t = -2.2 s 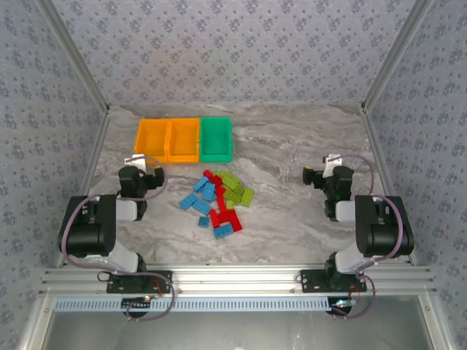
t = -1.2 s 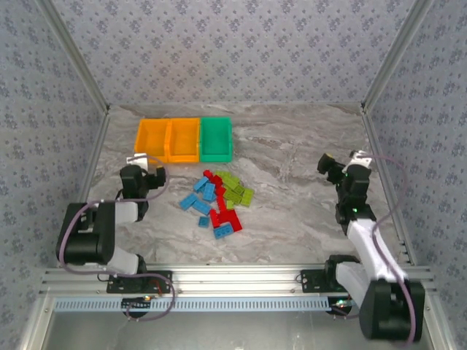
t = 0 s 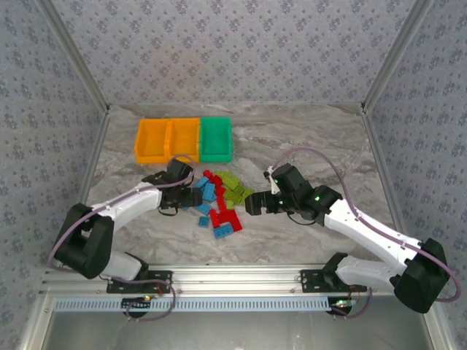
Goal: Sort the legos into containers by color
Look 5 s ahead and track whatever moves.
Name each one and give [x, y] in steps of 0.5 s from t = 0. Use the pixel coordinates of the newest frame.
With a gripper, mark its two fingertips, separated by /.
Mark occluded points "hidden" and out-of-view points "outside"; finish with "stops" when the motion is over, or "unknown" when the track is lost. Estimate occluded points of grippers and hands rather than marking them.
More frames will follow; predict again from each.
blue lego brick: [188, 201] [188, 202] [180, 204] [178, 203] hidden hidden [158, 146] hidden [158, 146] stops
green lego brick: [247, 197] [247, 197] [247, 197] [247, 197] [247, 197] [247, 197] [247, 197] [247, 197] [247, 197] [248, 187] [221, 139]
robot's left gripper: [174, 202]/[196, 199] [179, 197]/[198, 194] [171, 199]/[187, 196] [175, 202]/[182, 200] [151, 153]/[158, 150] [149, 132]/[156, 130] [148, 130]/[160, 127] [174, 168]/[192, 172] [168, 189]/[190, 200] [162, 188]/[186, 198] [154, 184]/[180, 193]
robot's right gripper: [248, 204]/[272, 200] [250, 205]/[274, 201] [250, 205]/[274, 201] [248, 205]/[272, 201] [244, 198]/[269, 193] [252, 198]/[277, 193] [252, 196]/[277, 193] [245, 192]/[261, 191] [242, 193]/[254, 194] [252, 190]/[258, 191] [212, 132]/[218, 131]

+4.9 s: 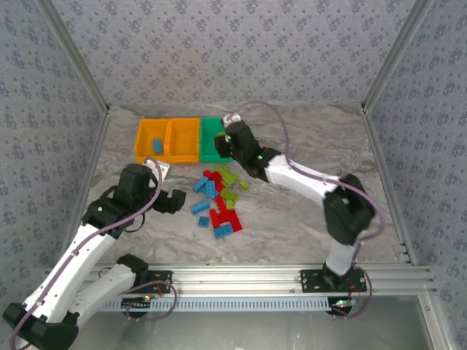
small red lego brick: [216, 177] [216, 177] [216, 177] [216, 177] hidden hidden hidden [183, 137] hidden hidden [185, 133]
robot's left gripper: [154, 184]/[181, 193] [153, 184]/[180, 193] [155, 186]/[182, 194] [195, 173]/[216, 180] [211, 173]/[222, 179] [214, 174]/[220, 177] [195, 145]/[202, 147] [176, 130]/[185, 130] [177, 137]/[190, 137] [198, 180]/[210, 192] [188, 197]/[204, 223]
robot's right gripper: [219, 139]/[225, 137] [206, 137]/[215, 134] [215, 138]/[230, 133] [251, 200]/[271, 193] [258, 201]/[279, 195] [258, 200]/[280, 195] [260, 198]/[281, 194] [262, 196]/[284, 194] [262, 194]/[285, 193] [245, 186]/[265, 183] [240, 185]/[248, 183]

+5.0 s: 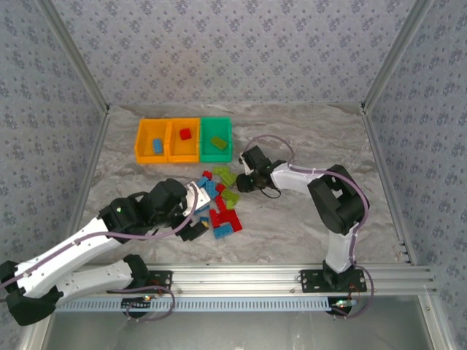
blue lego brick: [210, 189] [210, 189] [210, 189] [210, 189] hidden hidden hidden hidden [155, 140] stops
robot's left gripper: [188, 197]/[204, 222] [167, 181]/[191, 200] [158, 176]/[183, 193] [161, 179]/[187, 194] [190, 181]/[213, 184] [207, 188]/[217, 188] [207, 180]/[215, 180] [155, 131]/[162, 129] [147, 134]/[158, 130] [157, 128]/[170, 125] [192, 173]/[206, 182]
robot's right gripper: [241, 185]/[248, 183] [228, 158]/[233, 156] [209, 135]/[214, 134] [208, 135]/[217, 133] [230, 142]/[248, 135] [261, 164]/[286, 158] [258, 163]/[283, 158] [236, 187]/[258, 177] [235, 191]/[258, 181] [232, 192]/[255, 181] [218, 204]/[231, 199]

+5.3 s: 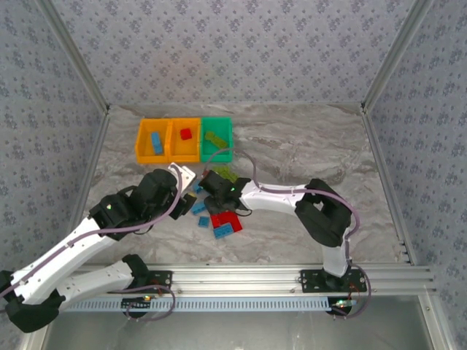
red lego brick: hidden hidden hidden [219, 208] [221, 207] [213, 183] [190, 146] [185, 138] [188, 141] stops
robot's left gripper: [177, 184]/[191, 194] [171, 182]/[187, 193] [171, 182]/[186, 193] [171, 183]/[186, 194] [171, 184]/[187, 196] [165, 180]/[189, 198] [148, 174]/[177, 189] [145, 174]/[174, 188] [160, 179]/[188, 188] [181, 197]/[204, 201] [190, 206]/[201, 209]
robot's right gripper: [212, 205]/[221, 200] [213, 203]/[222, 199] [215, 204]/[226, 198] [215, 200]/[228, 194] [213, 204]/[224, 201] [215, 189]/[222, 187] [184, 143]/[190, 140] [181, 140]/[190, 134] [184, 134]/[196, 127] [235, 187]/[254, 176] [236, 190]/[255, 181]

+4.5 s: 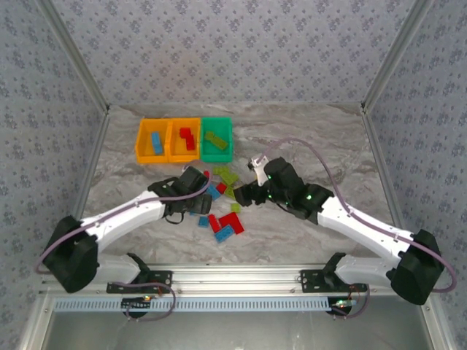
blue lego brick: [197, 208] hidden hidden hidden [161, 135] stops
green lego brick: [233, 194] [233, 194] [233, 194] [233, 194] [233, 194] [233, 194] [235, 193] hidden [212, 142] [215, 149] [215, 149]
robot's left gripper: [182, 198]/[205, 202] [190, 207]/[200, 209] [190, 191]/[195, 192] [156, 130]/[161, 129] [156, 128]/[165, 125] [187, 146]/[197, 147] [176, 181]/[201, 189] [166, 179]/[193, 185] [163, 179]/[190, 184] [162, 178]/[189, 182] [177, 183]/[202, 182]
robot's right gripper: [236, 189]/[255, 179] [236, 190]/[255, 181] [231, 196]/[248, 188] [235, 194]/[253, 188] [240, 193]/[259, 187] [238, 197]/[257, 192] [225, 194]/[239, 187] [233, 175]/[239, 173] [211, 137]/[217, 134] [202, 135]/[212, 131] [225, 158]/[243, 146]

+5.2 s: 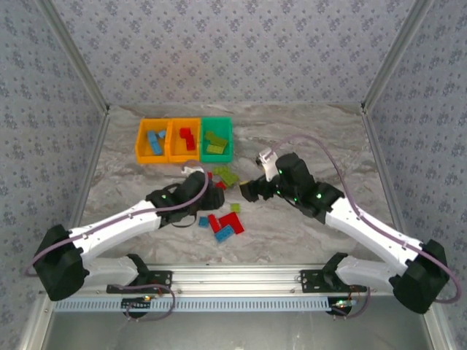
red lego brick: [214, 222] [214, 222] hidden hidden hidden hidden hidden hidden [180, 137] stops
robot's left gripper: [199, 196]/[218, 194] [205, 223]/[217, 219] [210, 230]/[219, 227] [210, 211]/[216, 210] [183, 141]/[188, 140] [182, 138]/[190, 137] [200, 172]/[210, 174] [186, 194]/[198, 199] [165, 189]/[190, 194] [161, 189]/[188, 194] [165, 192]/[191, 198]
robot's right gripper: [242, 183]/[263, 170] [252, 189]/[275, 180] [252, 189]/[275, 181] [244, 198]/[264, 189] [246, 195]/[266, 187] [252, 198]/[273, 192] [238, 189]/[258, 183] [220, 176]/[232, 171] [224, 174]/[230, 172] [214, 136]/[220, 134] [205, 135]/[218, 130]

